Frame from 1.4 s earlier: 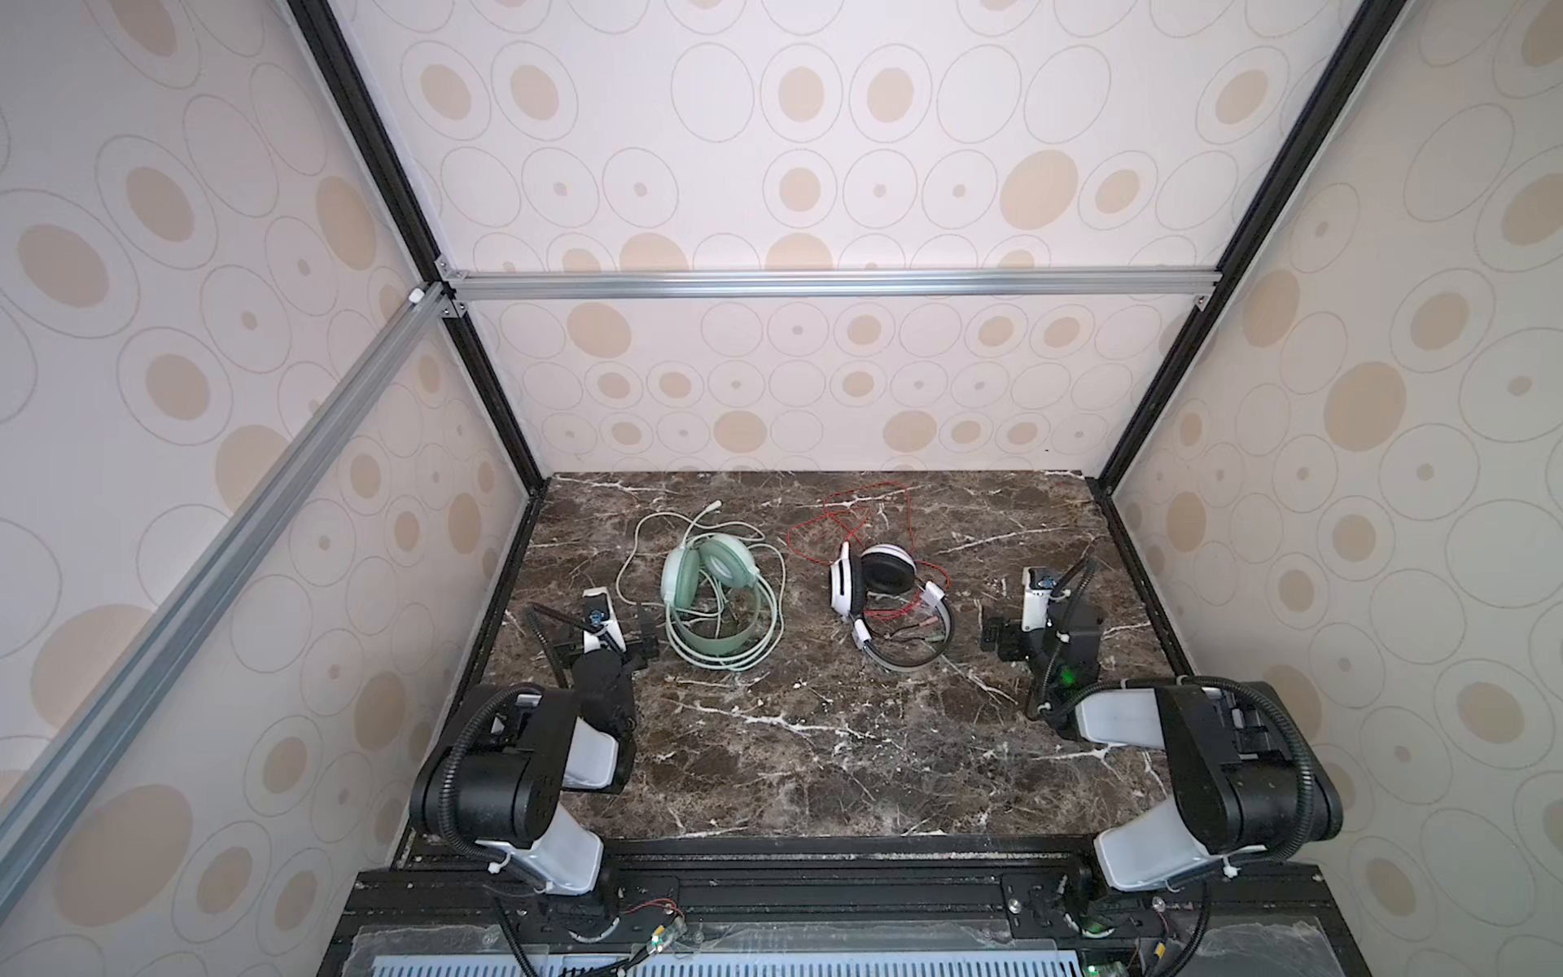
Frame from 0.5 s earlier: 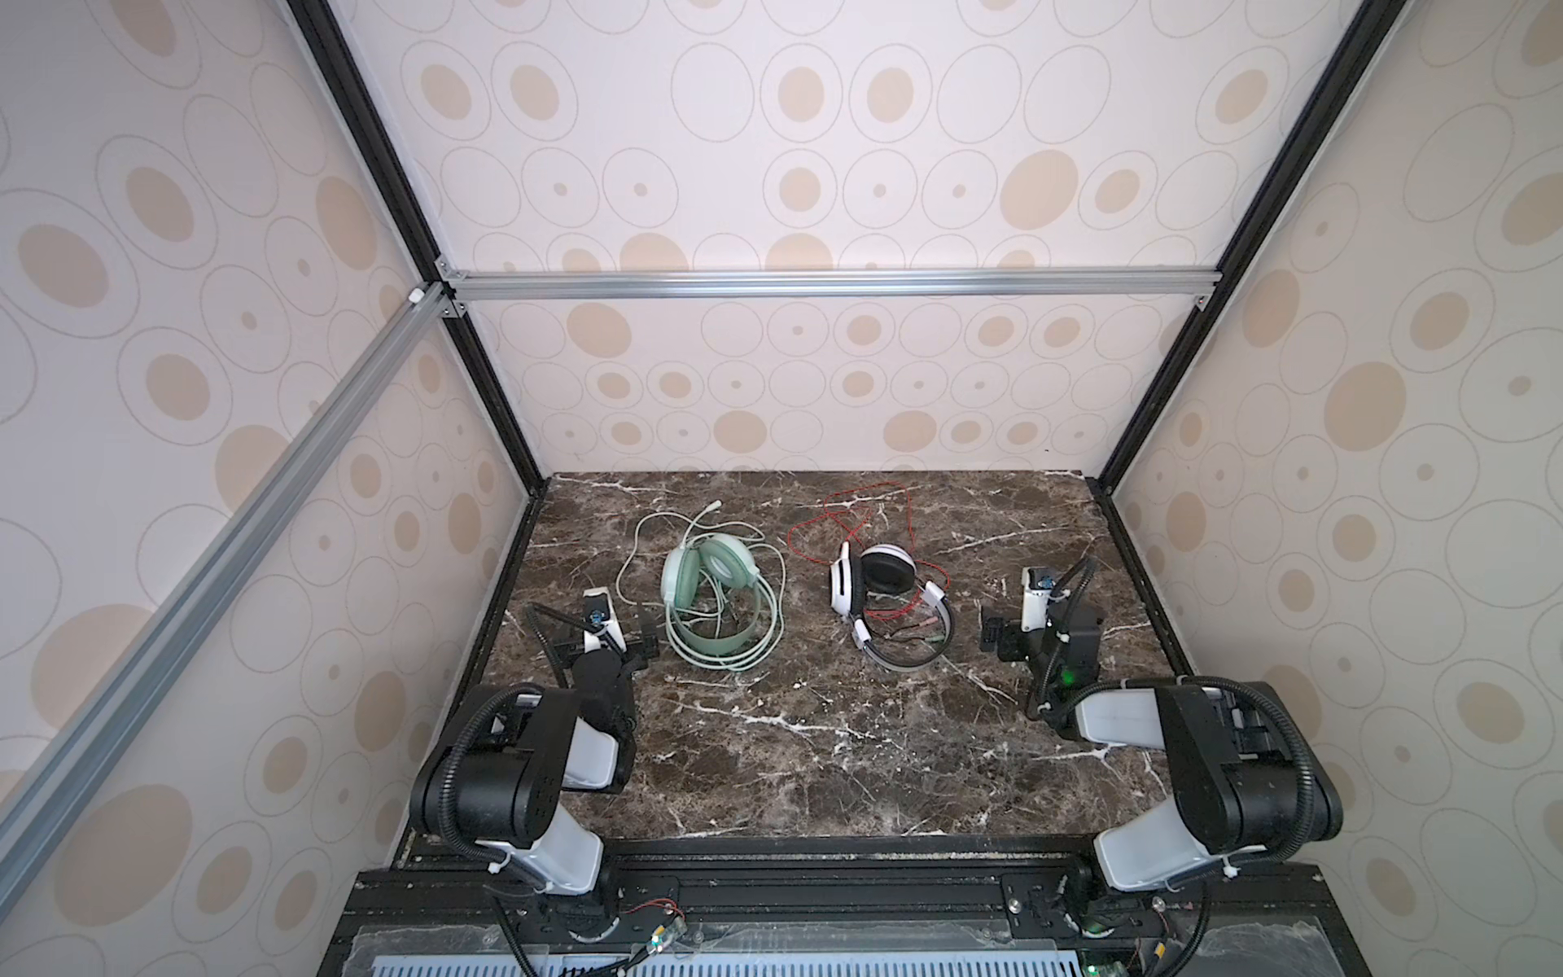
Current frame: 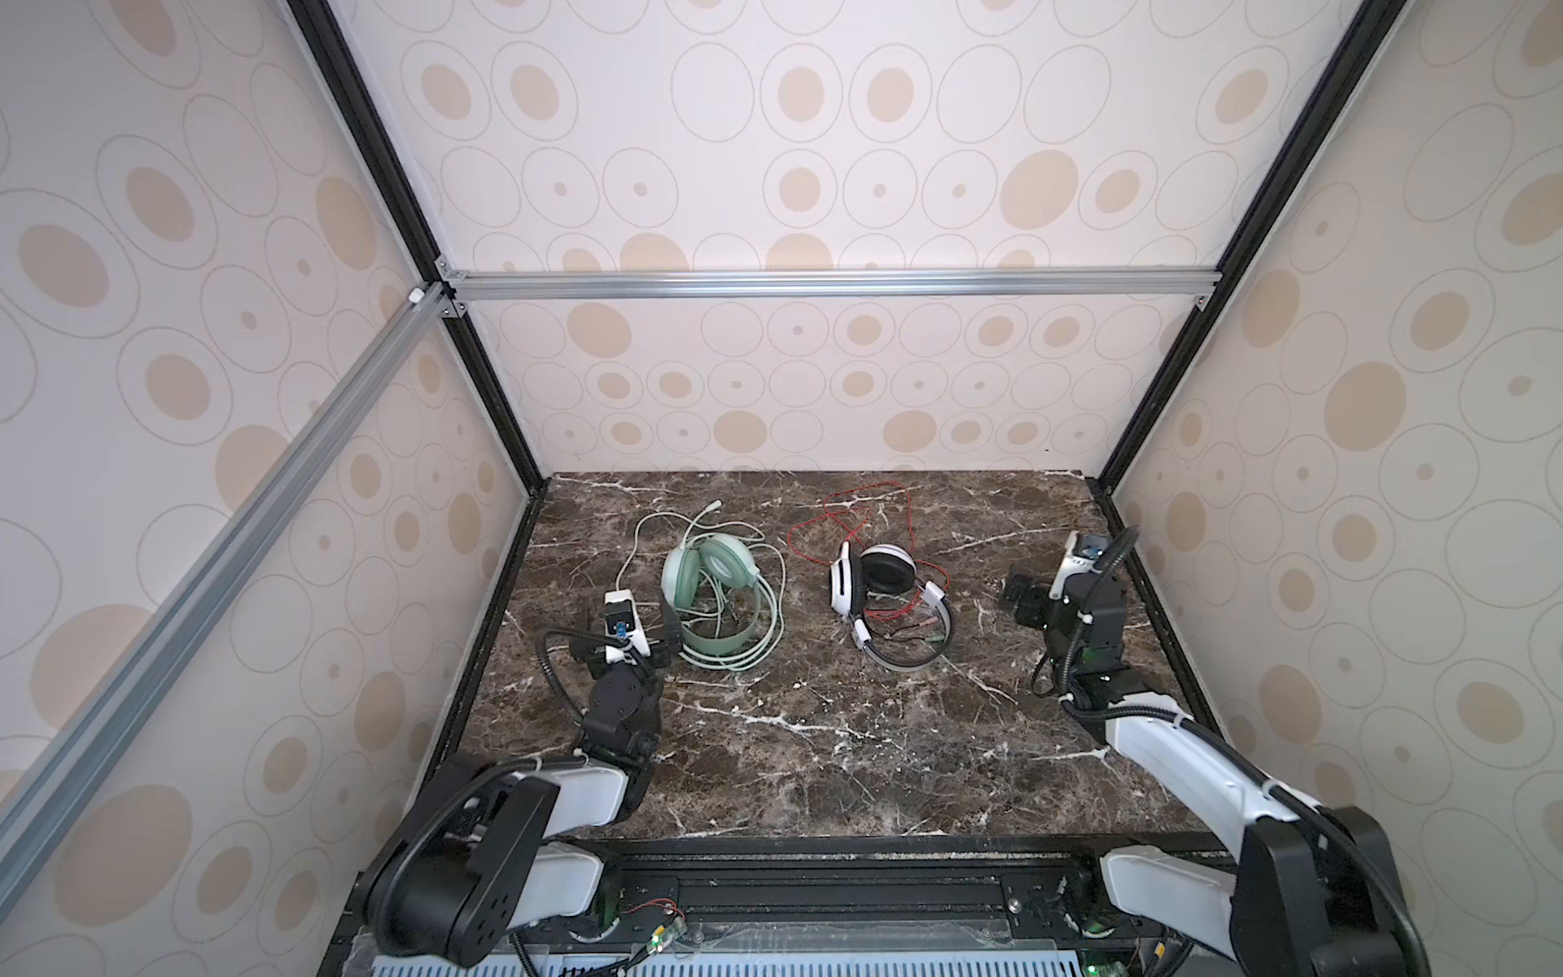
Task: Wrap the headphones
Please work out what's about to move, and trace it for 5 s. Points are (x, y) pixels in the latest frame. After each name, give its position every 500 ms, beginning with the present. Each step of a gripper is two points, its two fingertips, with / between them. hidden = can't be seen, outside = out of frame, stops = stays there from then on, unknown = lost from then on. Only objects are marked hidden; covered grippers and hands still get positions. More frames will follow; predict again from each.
mint green wired headphones: (718, 594) (718, 595) (718, 597) (718, 599) (720, 603) (742, 614) (838, 589) (887, 573) (878, 562) (858, 550) (844, 543)
robot's left gripper: (587, 606)/(656, 596) (656, 590)/(717, 578) (638, 626)/(690, 607) (633, 631)/(684, 613) (627, 630)/(678, 611) (639, 632)/(690, 609) (748, 547)/(812, 540) (783, 562)/(845, 567) (797, 576)/(855, 579) (784, 595)/(842, 586) (772, 596)/(821, 584)
robot's right gripper: (1013, 569)/(1078, 580) (915, 599)/(968, 594) (740, 572)/(775, 546) (710, 561)/(746, 536) (716, 549)/(732, 540) (750, 571)/(764, 562) (890, 553)/(910, 552) (935, 549)/(956, 552) (925, 546)/(946, 550) (902, 534)/(923, 537) (876, 532)/(898, 532)

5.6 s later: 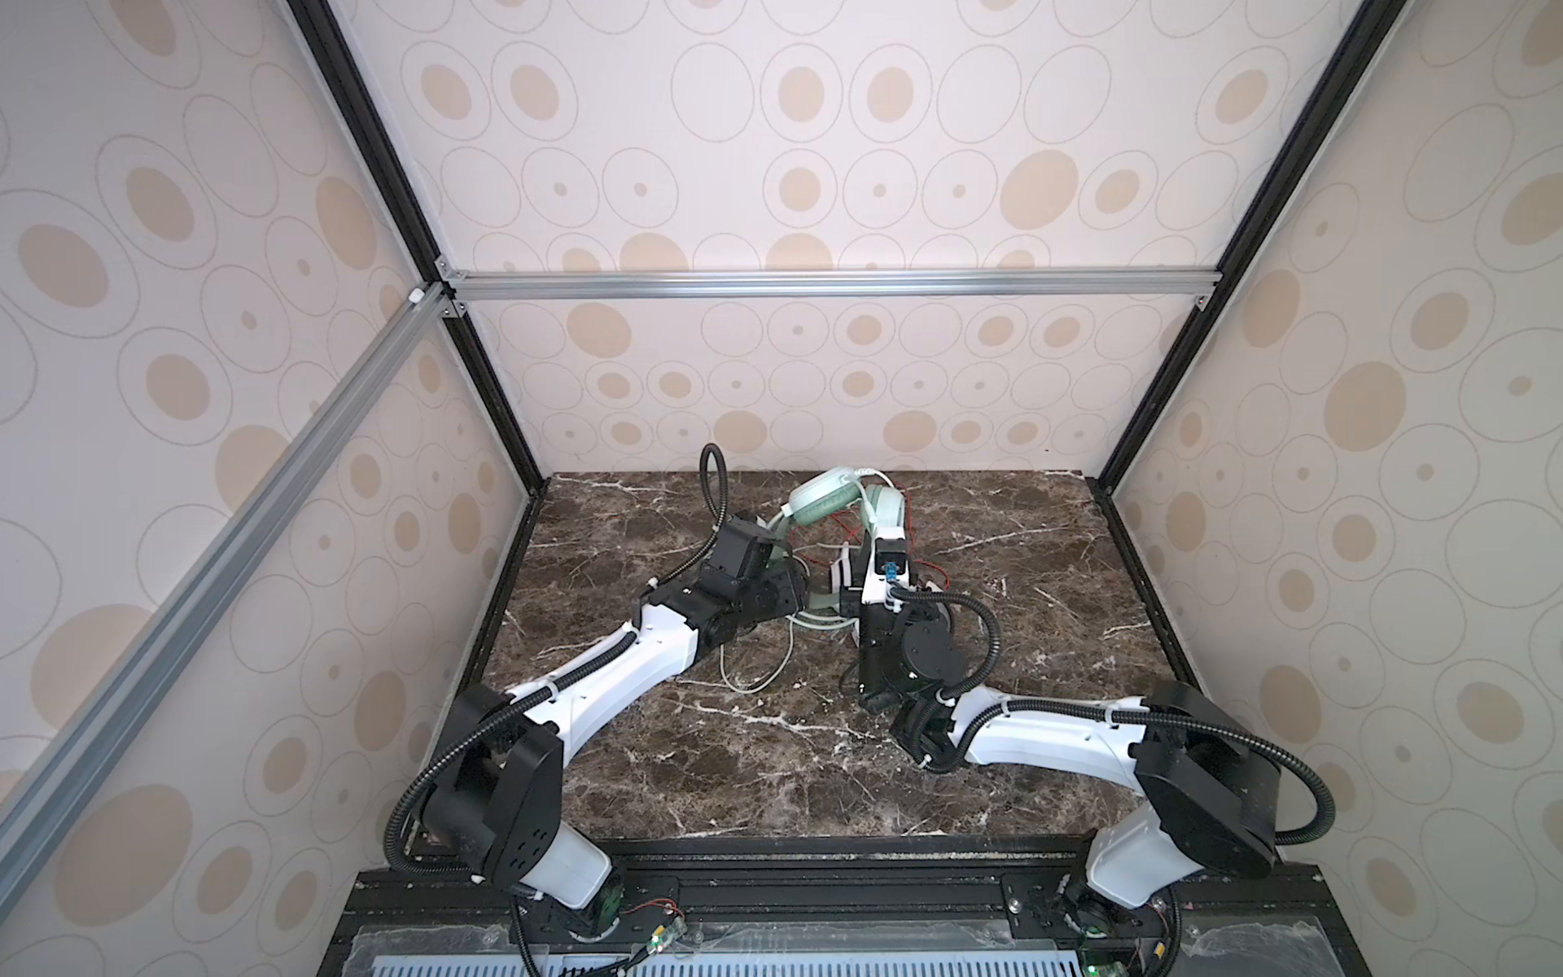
mint green wired headphones: (838, 542) (843, 552) (821, 545) (811, 507) (760, 454) (745, 463) (769, 485) (807, 536) (834, 590) (856, 613) (876, 620)
robot's left gripper: (775, 594)/(809, 584) (782, 579)/(785, 578) (761, 585)/(765, 584) (752, 531)/(756, 530) (711, 505)/(714, 503) (660, 503)/(662, 501) (656, 522)/(659, 519) (726, 557)/(730, 556) (735, 574)/(739, 574) (774, 583)/(778, 584) (805, 589)/(809, 591)
robot's right gripper: (867, 529)/(890, 529) (863, 536)/(910, 534) (986, 576)/(1048, 562) (885, 620)/(911, 613) (827, 584)/(853, 570) (826, 577)/(828, 575) (876, 603)/(876, 602) (970, 607)/(971, 606) (932, 614)/(933, 612) (949, 556)/(950, 555) (938, 500)/(938, 499)

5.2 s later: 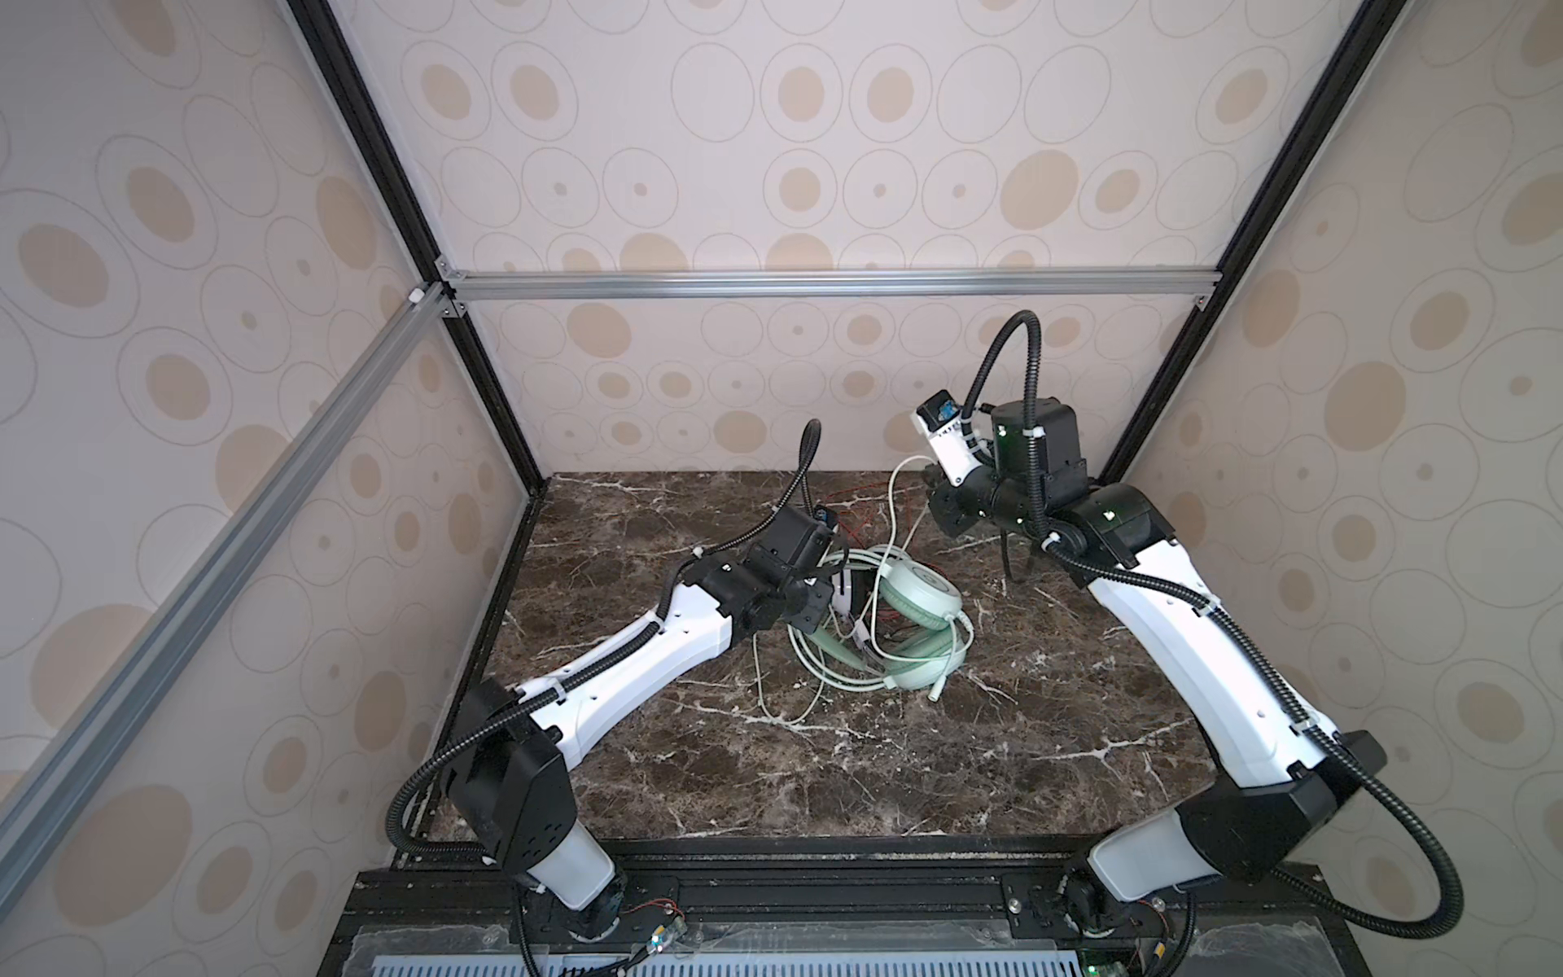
mint green wired headphones: (884, 623) (896, 635) (894, 617) (862, 573) (811, 532) (799, 519) (799, 516) (799, 515) stops
robot's left gripper: (807, 590)/(810, 592) (819, 599)/(822, 601) (828, 598)/(831, 600) (781, 556)/(785, 556) (748, 541)/(752, 541) (734, 528)/(738, 527) stops
robot's right gripper: (923, 473)/(924, 472) (917, 457)/(918, 457) (924, 530)/(925, 530) (911, 573)/(937, 567) (890, 629)/(910, 627) (868, 626)/(881, 629) (856, 636)/(871, 637) (850, 656)/(867, 659) (831, 663)/(848, 665) (841, 654)/(844, 654) (857, 667)/(857, 666)

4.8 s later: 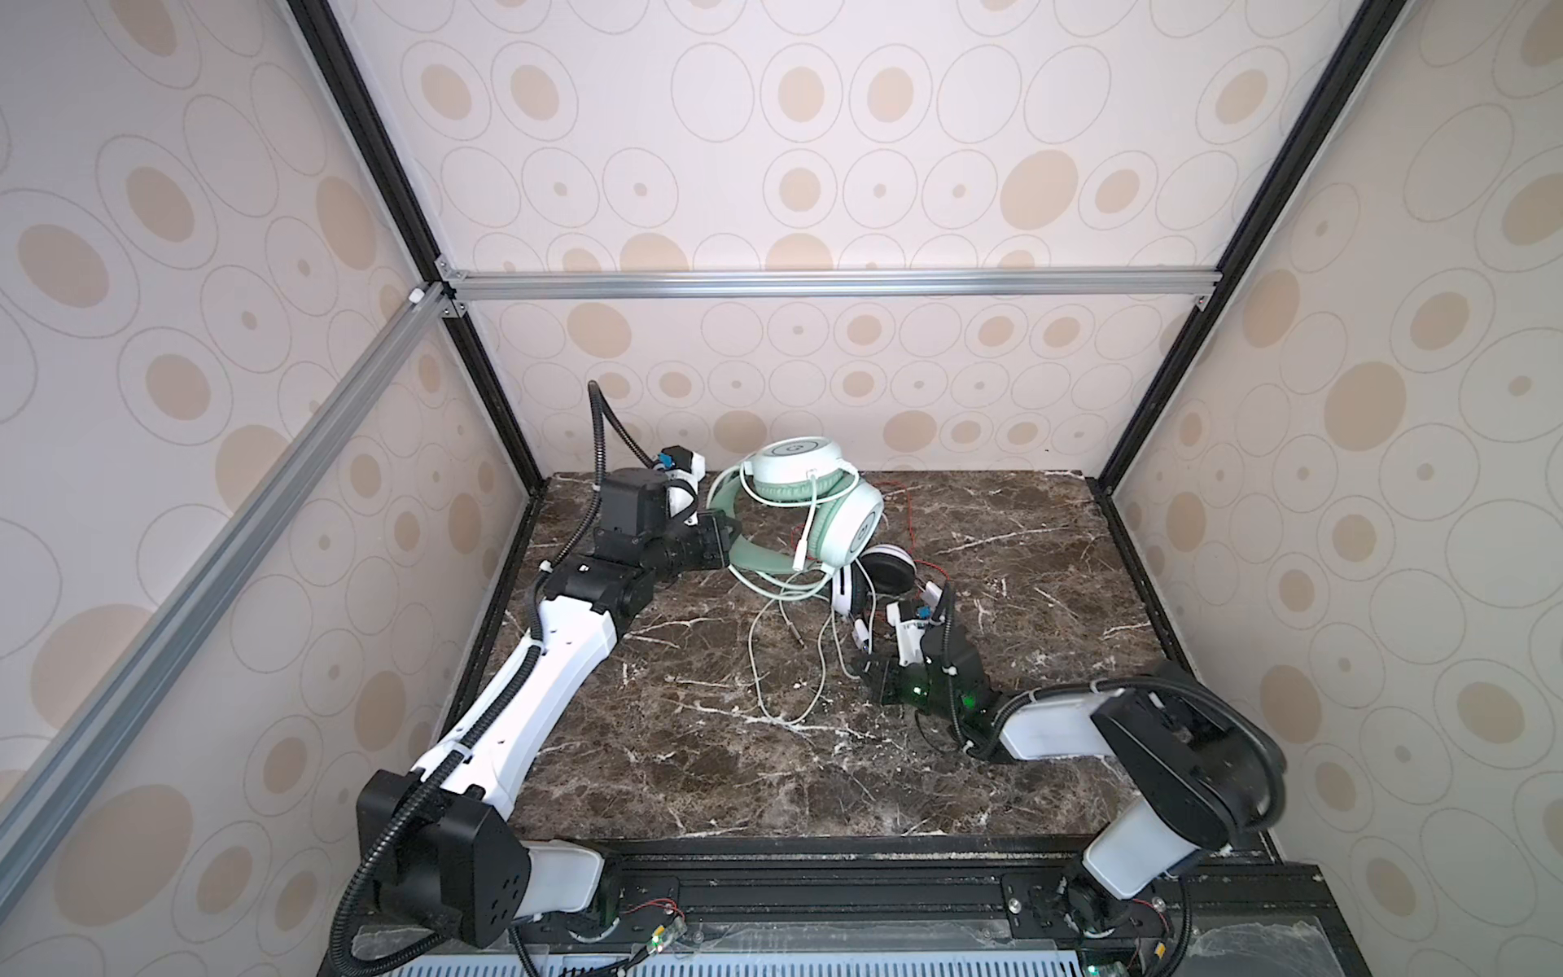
mint green wired headphones: (799, 515) (768, 509) (752, 515) (759, 530) (795, 556) (823, 574) (830, 572) (840, 585) (865, 649) (889, 694) (896, 686)
robot's left gripper: (735, 526)/(738, 526) (694, 528)/(698, 528) (670, 546)/(674, 545) (664, 543)/(668, 542) (697, 553)/(701, 553) (733, 568)/(737, 569) (720, 556)/(724, 557) (725, 544)/(729, 545) (776, 602)/(780, 605) (810, 643)/(813, 646) (816, 641)/(820, 643)
robot's right gripper: (851, 661)/(852, 661) (907, 684)/(908, 683) (940, 729)/(940, 728) (935, 724)/(935, 723) (952, 627)/(953, 626) (928, 553)/(929, 552) (935, 528)/(936, 527) (929, 515)/(930, 514) (916, 507)/(917, 506) (905, 518)/(906, 517) (879, 568)/(879, 567)

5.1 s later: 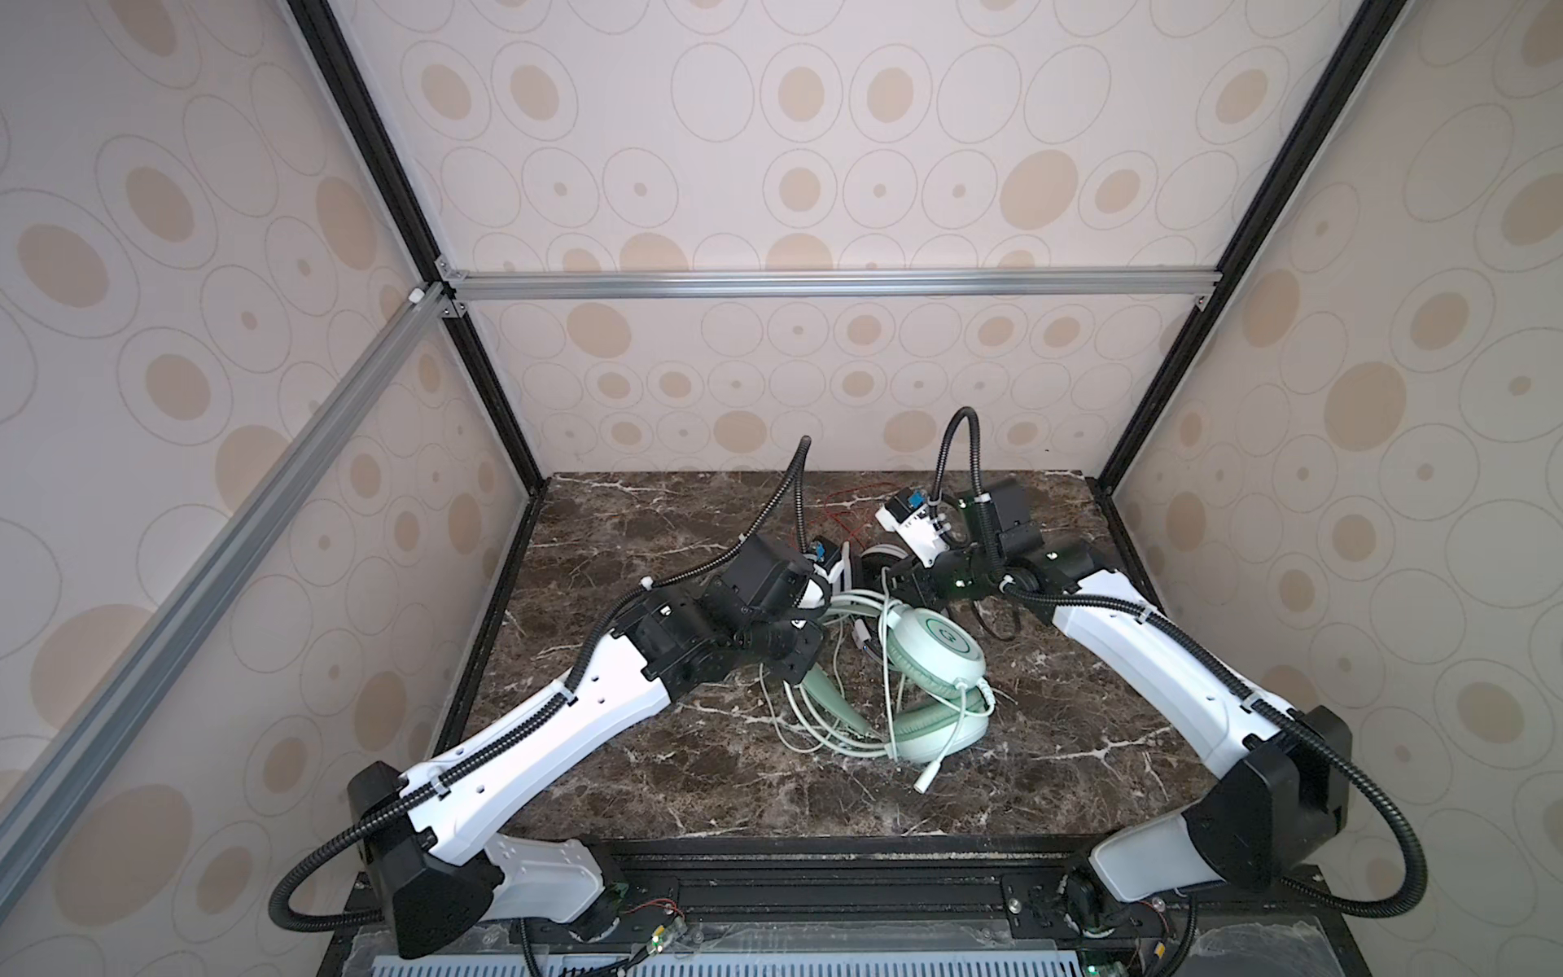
mint green wired headphones: (896, 681) (862, 589) (852, 546) (849, 515) (852, 504) (852, 505) (839, 474) (824, 497) (815, 546) (815, 589) (846, 626)
robot's left gripper: (813, 633)/(817, 636) (771, 574)/(775, 575) (753, 522)/(758, 523) (747, 494)/(752, 495) (747, 487)/(752, 489) (747, 487)/(752, 488) (729, 462)/(734, 463) (686, 438)/(691, 439) (689, 497)/(693, 498) (709, 554)/(713, 556) (759, 592)/(763, 594)
robot's right gripper: (877, 581)/(878, 579) (872, 627)/(882, 620) (873, 637)/(884, 632) (798, 640)/(811, 635) (752, 631)/(763, 629) (747, 631)/(747, 631) (800, 684)/(800, 684) (882, 705)/(883, 705) (922, 687)/(922, 687) (920, 621)/(920, 620) (918, 580)/(918, 579)

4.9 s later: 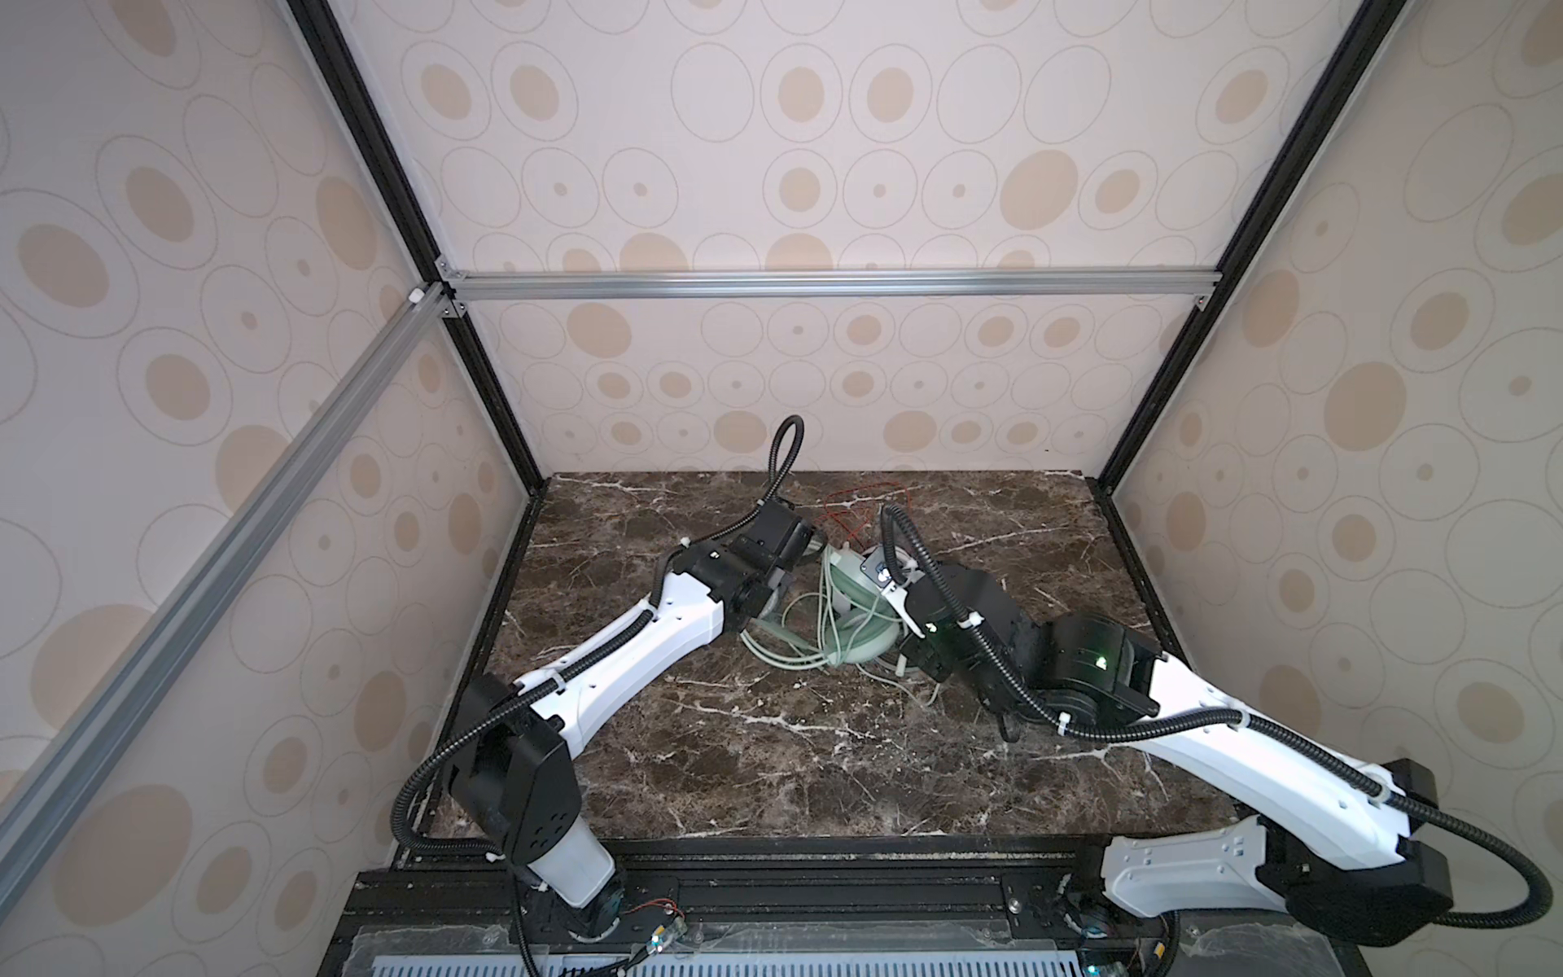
mint green wired headphones: (833, 611) (882, 669) (884, 669) (866, 638) (847, 586) (835, 545) (829, 528) (817, 514) (809, 508) (795, 513) (815, 553)
robot's left gripper: (742, 574)/(746, 576) (802, 618)/(805, 621) (805, 618)/(808, 621) (803, 620)/(807, 623) (750, 555)/(755, 556) (745, 517)/(749, 518) (734, 510)/(738, 511) (724, 502)/(728, 503) (717, 503)/(722, 503) (691, 505)/(696, 505) (696, 535)/(701, 535)
robot's right gripper: (911, 596)/(911, 595) (904, 571)/(906, 569) (874, 574)/(878, 570) (890, 586)/(907, 576) (913, 628)/(934, 621) (898, 659)/(918, 651) (863, 651)/(880, 648) (858, 625)/(870, 624) (856, 632)/(856, 631) (878, 692)/(878, 691) (903, 673)/(904, 672)

